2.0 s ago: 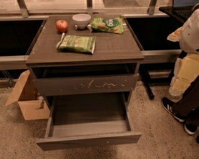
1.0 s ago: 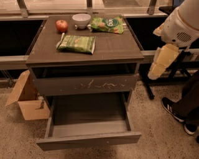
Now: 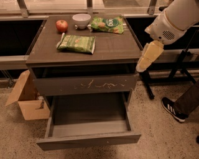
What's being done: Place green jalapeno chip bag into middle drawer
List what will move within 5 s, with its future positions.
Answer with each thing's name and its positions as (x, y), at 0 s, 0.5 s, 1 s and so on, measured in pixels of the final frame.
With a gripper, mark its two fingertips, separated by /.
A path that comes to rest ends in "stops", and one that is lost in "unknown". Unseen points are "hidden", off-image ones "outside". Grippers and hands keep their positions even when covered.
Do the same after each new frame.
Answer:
green jalapeno chip bag: (76, 44) (76, 44) (76, 44) (76, 44) (76, 44) (76, 44) (76, 44) (76, 41) (75, 39) (76, 30) (77, 28)
robot gripper: (140, 70)/(145, 30) (126, 64)/(130, 28) (112, 57)/(114, 25) (100, 55)/(102, 26) (96, 55)/(98, 27) (89, 53)/(91, 26) (82, 52)/(86, 27) (80, 46)/(83, 30) (78, 40)/(80, 34) (79, 31)/(80, 23) (79, 29)/(80, 20)

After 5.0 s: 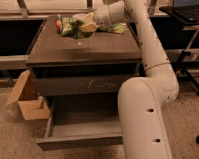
green jalapeno chip bag: (77, 28) (74, 29) (72, 29) (75, 30) (79, 36) (83, 49) (91, 70) (95, 79) (99, 88) (101, 98) (104, 105)
robot gripper: (79, 29)/(80, 20) (76, 30)/(77, 21) (76, 30)/(77, 20) (79, 31)/(80, 21) (82, 36)/(84, 26) (86, 49)/(88, 39) (94, 70)/(95, 61) (97, 79)/(99, 72) (101, 89)/(102, 82) (103, 98)/(104, 92) (105, 106)/(107, 100)

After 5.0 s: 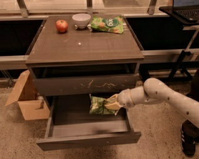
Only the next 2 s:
green jalapeno chip bag: (104, 105) (106, 109) (106, 112) (106, 115) (106, 118)
robot gripper: (105, 106)/(107, 100) (106, 109)/(108, 104) (106, 112)/(108, 105) (106, 114)/(108, 105) (105, 116)/(108, 105)

